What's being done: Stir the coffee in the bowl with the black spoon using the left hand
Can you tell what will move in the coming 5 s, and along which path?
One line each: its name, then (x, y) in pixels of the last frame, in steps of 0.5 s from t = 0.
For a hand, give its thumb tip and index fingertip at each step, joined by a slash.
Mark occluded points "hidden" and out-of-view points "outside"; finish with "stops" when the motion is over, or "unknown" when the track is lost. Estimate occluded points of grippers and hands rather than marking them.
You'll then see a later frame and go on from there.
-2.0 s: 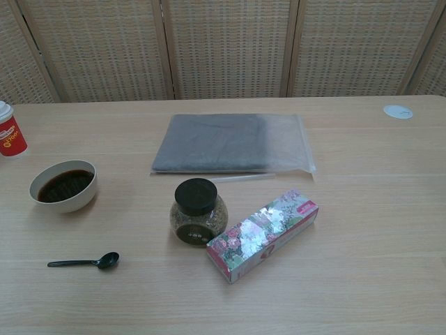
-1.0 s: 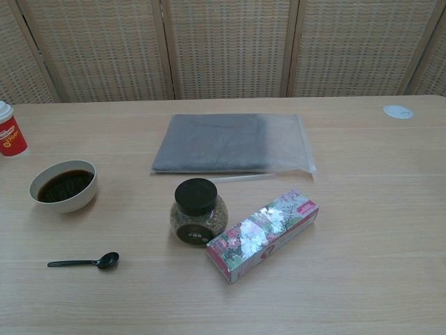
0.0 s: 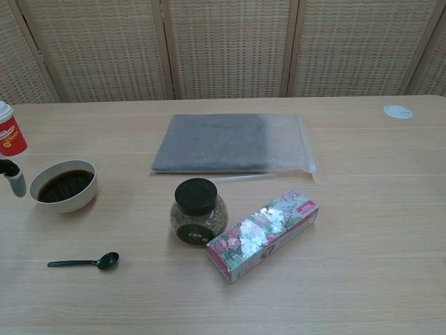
black plastic spoon: (85, 262) (85, 262) (85, 262) (85, 262) (85, 262) (85, 262) (85, 262) (85, 262) (83, 265) (76, 267) (65, 255)
left robot hand: (0, 216)/(21, 195) (37, 237)/(56, 218) (49, 248)/(66, 234) (57, 264)/(72, 250) (58, 267)/(72, 256) (60, 269)/(71, 259) (60, 269)/(69, 260) (61, 268)/(68, 261) (61, 267)/(66, 262) (53, 267)/(58, 263) (41, 254)/(46, 249)

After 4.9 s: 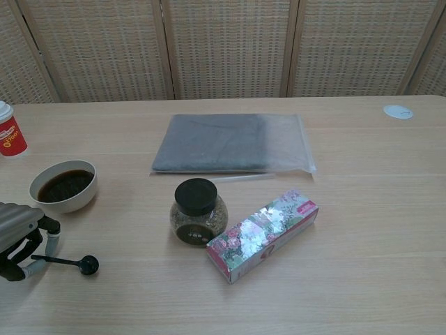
black plastic spoon: (68, 262) (52, 225) (38, 185) (37, 170) (50, 173) (70, 170) (68, 169) (55, 179) (74, 169) (62, 172) (71, 172)
left robot hand: (44, 262)/(49, 258) (28, 221)/(34, 216) (16, 175)/(19, 171) (19, 155)/(22, 151) (34, 157)/(37, 153) (55, 156)/(58, 151) (51, 154)/(54, 149) (40, 165)/(43, 160) (59, 157)/(62, 151) (45, 158)/(49, 152) (56, 159)/(59, 154)

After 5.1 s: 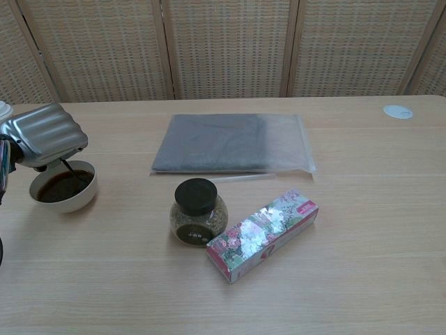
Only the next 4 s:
black plastic spoon: (73, 172) (66, 171) (53, 176) (60, 176) (54, 180) stops
left robot hand: (58, 160)/(61, 154) (49, 158)/(53, 152) (36, 163)/(40, 158) (43, 163)/(47, 158) (37, 167)/(49, 154) (24, 161)/(32, 148) (1, 158)/(18, 137) outside outside

